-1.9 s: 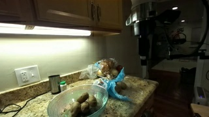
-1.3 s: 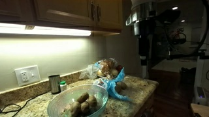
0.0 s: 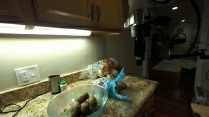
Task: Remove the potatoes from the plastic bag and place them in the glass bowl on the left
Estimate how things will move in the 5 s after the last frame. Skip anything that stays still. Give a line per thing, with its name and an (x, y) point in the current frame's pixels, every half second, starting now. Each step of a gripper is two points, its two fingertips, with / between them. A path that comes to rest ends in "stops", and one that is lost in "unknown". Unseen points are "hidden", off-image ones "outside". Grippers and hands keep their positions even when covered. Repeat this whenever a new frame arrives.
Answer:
gripper: (142, 60)/(139, 65) (134, 63)/(130, 67) (131, 64)/(128, 68) (131, 64)/(128, 68) (130, 68)/(126, 72) (128, 71)/(125, 77) (124, 73)/(123, 78) (122, 74)/(122, 79) (122, 75)/(122, 80) (121, 79)/(123, 85) (122, 83)/(126, 88)

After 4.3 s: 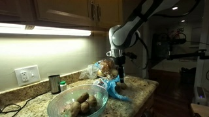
long brown potato: (117, 89) (117, 89) (117, 89) (117, 89) (117, 89) hidden hidden hidden (117, 90) (117, 89) (117, 84)
gripper: (121, 77)/(122, 82) (122, 82)/(125, 87) (120, 83)/(125, 88) (115, 83)/(120, 88) (112, 84)/(118, 89) (110, 86)/(116, 91) (112, 86)/(118, 91) (114, 89)/(120, 94) (116, 91)/(120, 94) (116, 90)/(120, 93) (116, 84)/(120, 87)

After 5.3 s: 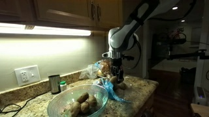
long brown potato: (117, 80) (111, 77) (105, 77) (98, 81) (93, 89) (89, 98) (86, 107) (84, 112) stops
blue and clear plastic bag: (112, 88) (113, 87) (114, 86) stops
gripper: (115, 80)/(119, 83) (111, 76)/(114, 79) (104, 76)/(105, 80) (97, 81)/(98, 85) (92, 89)/(92, 94) (86, 94)/(88, 100) (86, 96)/(88, 102) (87, 92)/(90, 101) (89, 90)/(92, 98) (89, 83)/(92, 90) (96, 77)/(100, 83)

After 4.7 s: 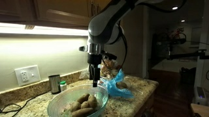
gripper: (91, 80)/(95, 87) (100, 74)/(104, 80) (111, 72)/(116, 77) (120, 74)/(125, 79) (122, 75)/(127, 80) (122, 75)/(127, 80) (123, 75)/(126, 81) (127, 77)/(128, 83) (128, 77)/(126, 83) (128, 77)/(125, 84) (127, 78)/(124, 84)

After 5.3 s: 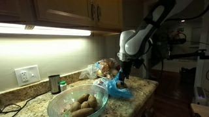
oval brown potato: (121, 85) (121, 85) (121, 85) (121, 86) (121, 86) hidden hidden hidden (119, 82) (115, 80) (107, 79)
gripper: (127, 79)/(123, 84) (126, 81)/(120, 87) (123, 83)/(117, 88) (124, 86)/(118, 91) (123, 89)/(118, 93) (122, 90)/(118, 93) (122, 90)/(118, 94) (121, 88)/(117, 92) (122, 83)/(118, 87) (117, 79)/(113, 82) (107, 77)/(103, 81)

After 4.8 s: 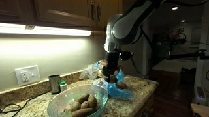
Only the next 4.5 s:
oval brown potato: (111, 79) (100, 80) (92, 89) (87, 93) (87, 94) (87, 94) stops
gripper: (111, 78)/(108, 81) (101, 79)/(97, 83) (93, 88)/(90, 92) (87, 92)/(84, 97) (86, 93)/(83, 99) (91, 92)/(86, 100) (94, 87)/(91, 95) (98, 78)/(96, 84) (108, 72)/(106, 78) (117, 71)/(115, 76)

